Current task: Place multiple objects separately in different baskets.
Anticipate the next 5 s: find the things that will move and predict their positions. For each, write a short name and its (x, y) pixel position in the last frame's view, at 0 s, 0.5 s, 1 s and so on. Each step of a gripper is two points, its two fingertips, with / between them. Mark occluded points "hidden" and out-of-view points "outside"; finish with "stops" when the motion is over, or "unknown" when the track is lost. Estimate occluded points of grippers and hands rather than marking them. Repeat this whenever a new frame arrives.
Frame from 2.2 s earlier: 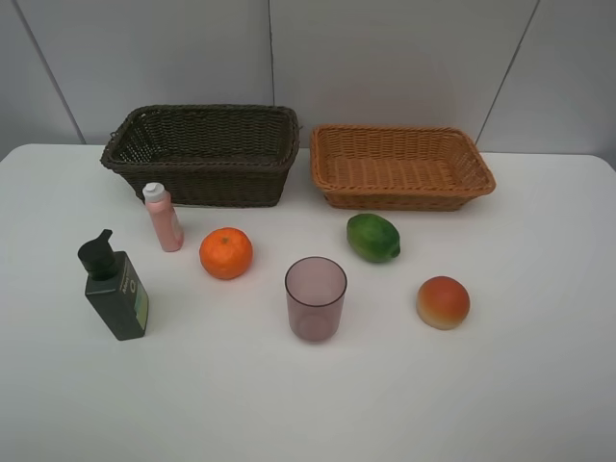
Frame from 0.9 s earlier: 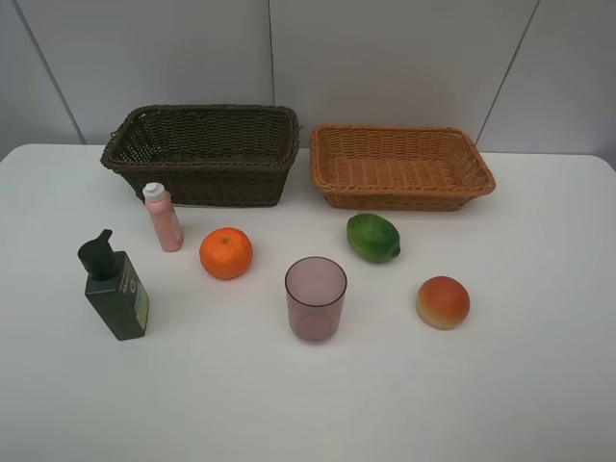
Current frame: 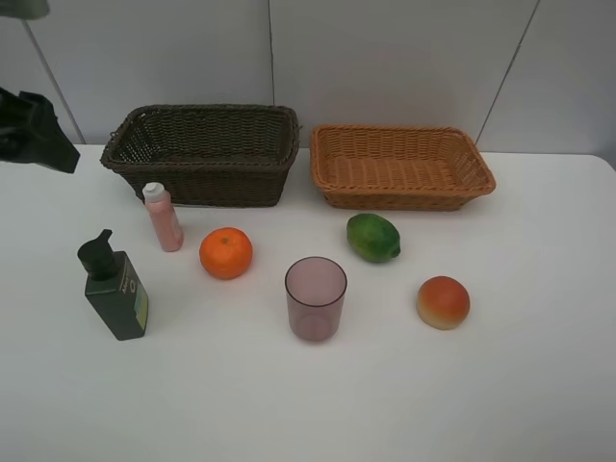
pink bottle with white cap: (164, 218) (164, 218) (164, 218) (164, 218) (164, 218) (164, 218) (164, 218) (165, 218) (167, 218) (163, 212) (159, 176)
black robot gripper: (0, 171)/(74, 172) (73, 170)/(142, 172) (95, 191)/(160, 191) (106, 201)/(169, 200) (124, 211)/(184, 209) (134, 217)/(193, 214) (145, 215)/(185, 213) (149, 215)/(181, 213) (151, 215)/(179, 213) (147, 207)/(175, 206) (144, 171)/(172, 171)

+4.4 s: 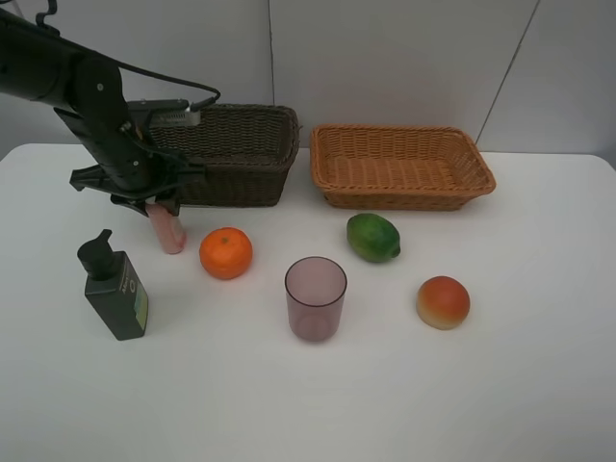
pink bottle with white cap: (165, 221) (160, 186) (156, 151) (152, 116) (170, 140) stops
black robot gripper: (148, 218)/(176, 216) (145, 181)/(173, 180) (141, 145)/(169, 145) (138, 108)/(166, 110) (157, 134)/(183, 136) (151, 142)/(186, 144) (142, 135)/(190, 136) (124, 141)/(179, 142) (94, 181)/(160, 185) (64, 221)/(142, 228) (56, 250)/(139, 253)

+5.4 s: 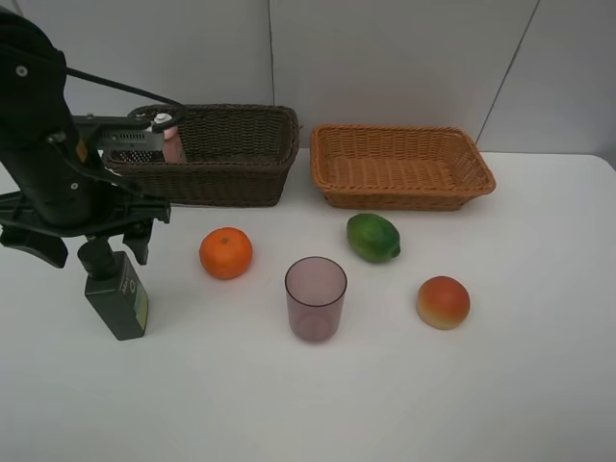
dark green pump bottle: (115, 288) (115, 288) (116, 288) (119, 288) (120, 288) (120, 288) (118, 283) (104, 194) (133, 100) (177, 92) (213, 114)
black robot gripper: (61, 268)/(143, 265) (77, 279)/(155, 275) (89, 285)/(158, 281) (96, 281)/(147, 280) (99, 280)/(142, 279) (99, 280)/(142, 279) (96, 273)/(141, 273) (78, 182)/(128, 181) (103, 87)/(151, 84) (154, 82)/(193, 80) (193, 107)/(226, 105)

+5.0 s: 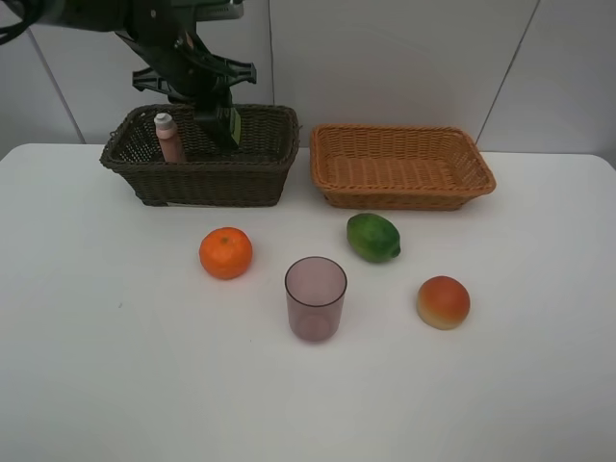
dark green pump bottle: (216, 115) (224, 133) (224, 133) (233, 135) stops
black robot gripper: (196, 109)/(228, 107) (207, 129)/(238, 127) (206, 129)/(239, 128) (191, 118)/(242, 117) (196, 110)/(249, 112) (223, 147)/(270, 162) (256, 191)/(292, 218) (275, 221)/(300, 252) (287, 247)/(304, 283) (293, 259)/(313, 292) (301, 275)/(324, 300)

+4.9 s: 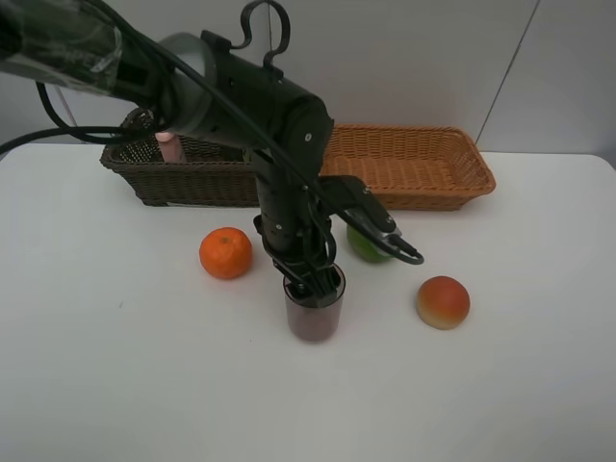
translucent purple cup: (314, 299) (312, 298) (314, 294) (316, 291) (316, 288) (317, 271) (323, 211) (296, 135) (269, 112) (251, 117) (250, 126)
black robot gripper: (299, 270)/(322, 298) (304, 289)/(330, 305) (306, 285)/(333, 303) (307, 283)/(334, 302) (307, 281)/(334, 300) (307, 264)/(342, 277) (311, 201)/(358, 198) (278, 123)/(325, 112) (250, 100)/(292, 91) (234, 107)/(272, 101) (233, 117)/(269, 113)

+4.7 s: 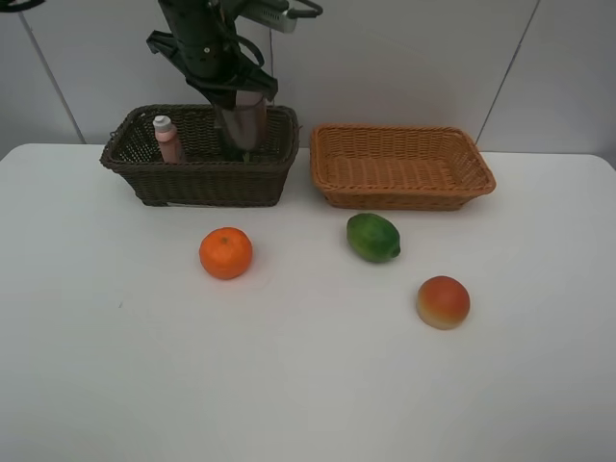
translucent purple cup: (244, 118) (253, 130) (261, 142) stops
black robot gripper: (228, 109)/(265, 105) (236, 122)/(271, 118) (244, 135)/(277, 131) (236, 129)/(276, 128) (224, 117)/(273, 119) (231, 135)/(283, 152) (213, 162)/(270, 182) (189, 189)/(250, 209) (193, 210)/(250, 229) (198, 230)/(250, 249) (202, 228)/(255, 248)

